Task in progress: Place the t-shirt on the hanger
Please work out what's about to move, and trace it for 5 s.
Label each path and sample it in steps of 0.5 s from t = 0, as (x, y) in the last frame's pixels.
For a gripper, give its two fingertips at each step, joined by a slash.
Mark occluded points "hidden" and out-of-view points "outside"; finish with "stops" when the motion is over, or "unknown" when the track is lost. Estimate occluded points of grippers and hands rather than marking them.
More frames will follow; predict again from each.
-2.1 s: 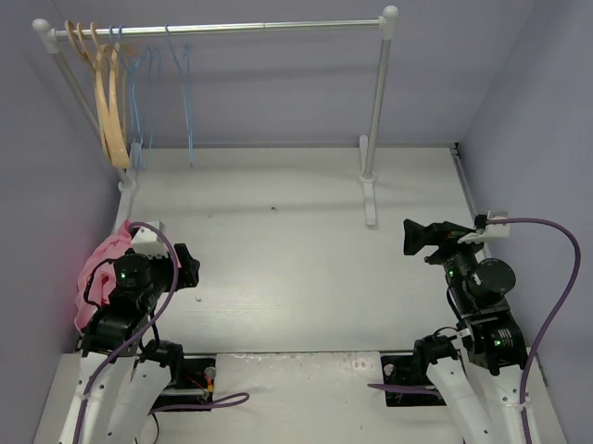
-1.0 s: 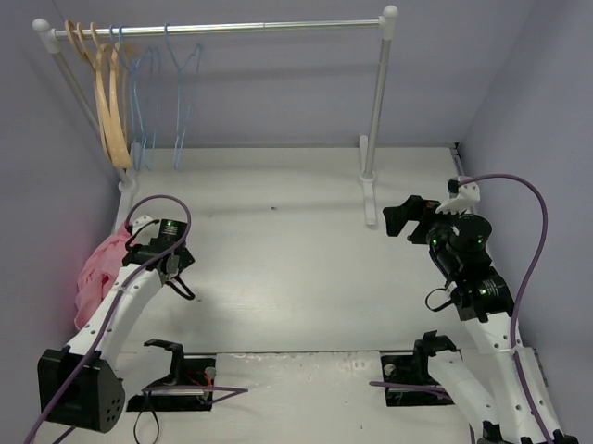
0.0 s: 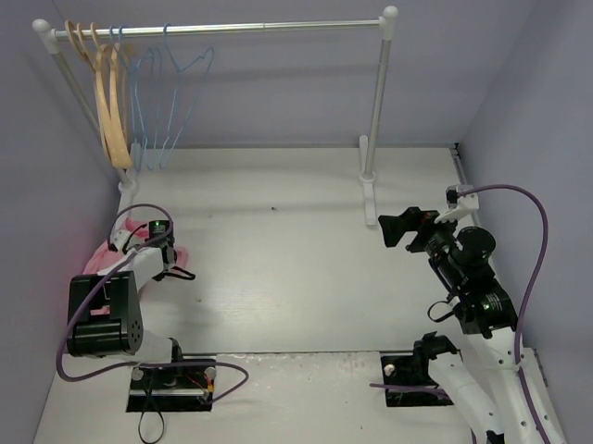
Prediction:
pink t-shirt: (126, 265) (199, 270) (256, 275) (258, 273) (258, 272) (281, 189) (269, 244) (268, 249) (268, 249) (268, 249) (275, 241)
robot's left gripper: (154, 272)/(155, 270) (253, 276)/(255, 275) (276, 261)/(297, 262) (235, 256)/(255, 253) (241, 258)/(243, 257) (223, 193)/(226, 193) (201, 269)/(221, 265) (247, 267)/(266, 268) (272, 277)/(291, 282) (270, 288)/(288, 296) (268, 281)/(270, 282)
robot's right gripper: (380, 216)/(415, 215) (375, 217)/(408, 215) (350, 227)/(380, 224) (321, 270)/(348, 270) (327, 266)/(329, 266) (339, 164)/(342, 162) (315, 279)/(336, 261) (334, 248)/(352, 245) (314, 238)/(331, 237) (309, 232)/(325, 231) (318, 229)/(321, 229)

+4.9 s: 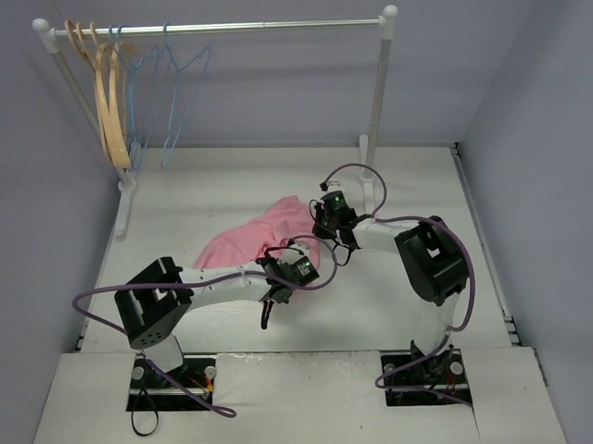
pink t-shirt: (269, 248) (296, 216) (294, 213) (291, 211) (292, 225) (294, 236) stops
robot's left gripper: (272, 289)/(274, 290) (241, 211)/(244, 212) (219, 181)/(222, 182) (213, 99)/(217, 100) (208, 181)/(211, 182) (217, 275)/(237, 277) (212, 216)/(235, 216) (171, 138)/(195, 135) (164, 137)/(186, 135) (172, 138)/(189, 138) (178, 135)/(182, 135)
robot's right gripper: (314, 232)/(316, 232) (337, 156)/(340, 156) (359, 132)/(363, 131) (324, 76)/(328, 75) (360, 146)/(363, 144) (339, 264)/(361, 257) (316, 240)/(342, 233) (318, 245)/(342, 235) (319, 252)/(344, 240) (321, 256)/(345, 243) (320, 257)/(344, 244)

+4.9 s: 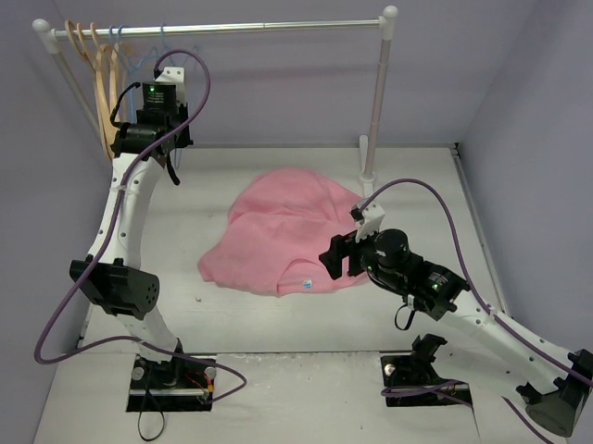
pink t-shirt: (294, 238) (294, 238) (294, 238) (294, 238) (294, 238) (294, 238) (295, 237) (296, 236) (298, 235) (301, 234) (308, 239)
blue wire hanger: (183, 96) (183, 90) (184, 110) (245, 198) (263, 239) (266, 256) (274, 266) (283, 276) (292, 274) (313, 263) (319, 247)
robot's left gripper: (179, 135)/(182, 135) (181, 126)/(184, 127) (173, 154)/(176, 154) (216, 231)/(219, 232) (247, 285)/(249, 287) (236, 288)/(239, 290) (243, 298)/(245, 300) (248, 305)/(250, 307) (252, 303)/(255, 305) (279, 299)/(281, 302) (285, 281)/(287, 284)
robot's right gripper: (320, 256)/(344, 244) (320, 257)/(344, 245) (321, 255)/(345, 244) (331, 260)/(344, 257) (334, 277)/(346, 275) (335, 278)/(339, 277) (344, 258)/(347, 257) (350, 254)/(353, 254) (352, 246)/(355, 245) (349, 228)/(352, 228) (337, 205)/(340, 203)

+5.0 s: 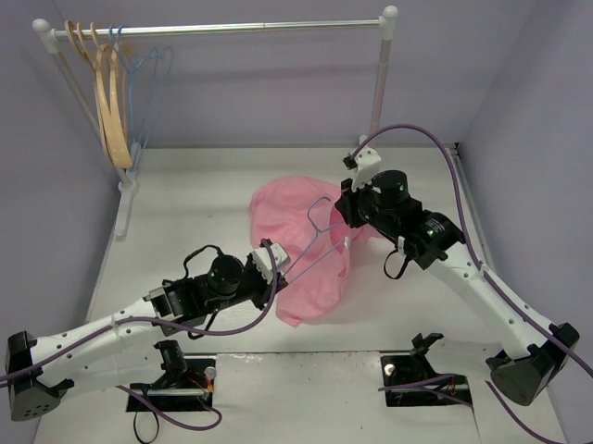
pink t-shirt: (309, 240) (311, 238) (314, 233) (315, 228) (314, 225) (314, 227) (314, 231) (315, 233) (317, 236) (320, 238) (323, 233)
blue wire hanger: (320, 246) (314, 234) (324, 223) (327, 216) (318, 207) (319, 210) (323, 217) (326, 223) (330, 228) (333, 219) (335, 191)
robot's left gripper: (285, 279)/(287, 282) (276, 264)/(279, 266) (292, 255)/(295, 257) (305, 251)/(307, 253) (299, 248)/(301, 249) (295, 249)/(297, 251) (294, 257)/(296, 259) (297, 259)/(299, 262) (293, 255)/(295, 258) (255, 206)/(280, 219) (244, 201)/(268, 202)
robot's right gripper: (336, 204)/(340, 203) (347, 193)/(351, 191) (332, 201)/(335, 199) (321, 190)/(324, 188) (316, 197)/(334, 184) (347, 185)/(363, 169) (329, 198)/(340, 169) (328, 210)/(334, 183) (331, 211)/(333, 204) (339, 208)/(341, 202) (345, 183)/(348, 178)

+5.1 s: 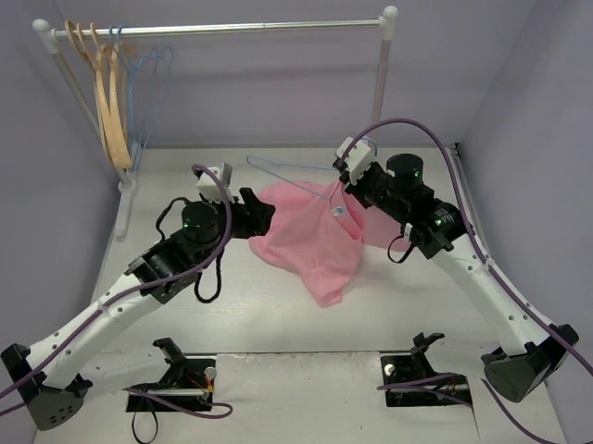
pink t-shirt: (323, 232) (319, 231) (319, 230) (319, 230) (320, 230) (310, 226) (295, 219) (286, 215) (285, 217) (285, 217) (288, 221)
blue wire hanger: (335, 187) (324, 185) (325, 180) (325, 181) (326, 185) (322, 194) (311, 202) (306, 204) (299, 202) (294, 203) (288, 205)
robot's left gripper: (252, 207)/(274, 207) (297, 238)/(317, 232) (314, 236)/(334, 230) (320, 236)/(340, 229) (318, 239)/(321, 238) (255, 207)/(257, 206) (225, 180)/(228, 179) (218, 172)/(221, 172) (231, 176)/(234, 177) (249, 182)/(252, 182) (266, 189)/(269, 189)
robot's right gripper: (344, 178)/(348, 174) (331, 177)/(335, 173) (329, 174)/(334, 170) (329, 175)/(333, 172) (331, 178)/(335, 175) (335, 187)/(339, 183) (332, 199)/(335, 195) (328, 203)/(331, 199) (320, 199)/(323, 194) (309, 199)/(311, 194) (292, 202)/(295, 196)

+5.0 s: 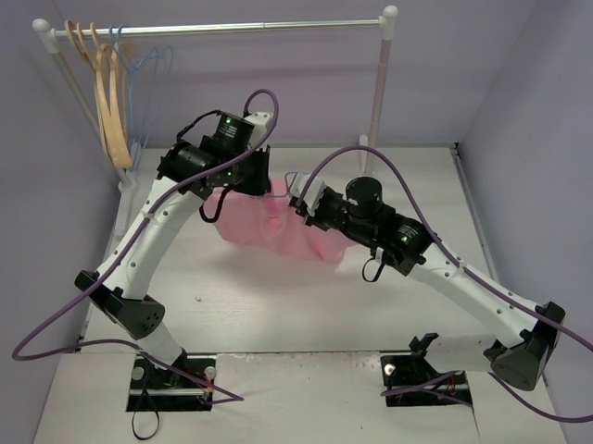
pink t-shirt: (288, 221) (287, 232) (290, 236) (288, 236) (287, 236) (286, 236) (287, 236) (286, 234) (282, 231) (286, 231) (287, 230)
blue wire hanger: (288, 205) (291, 216) (299, 218) (296, 221) (294, 224) (294, 225) (293, 225) (291, 221) stops
robot's left gripper: (265, 188)/(268, 188) (265, 191)/(277, 193) (226, 174)/(246, 178) (219, 205)/(234, 216) (228, 207)/(236, 223) (231, 219)/(237, 234) (237, 228)/(238, 231) (245, 224)/(246, 226) (253, 216)/(254, 220) (250, 210)/(253, 219) (246, 199)/(250, 208)
robot's right gripper: (293, 203)/(295, 197) (298, 211)/(300, 206) (310, 212)/(312, 207) (305, 216)/(307, 211) (303, 221)/(305, 216) (302, 221)/(304, 217) (302, 222)/(303, 217) (298, 216)/(300, 211) (294, 216)/(296, 212) (292, 216)/(294, 211) (291, 221)/(292, 216)

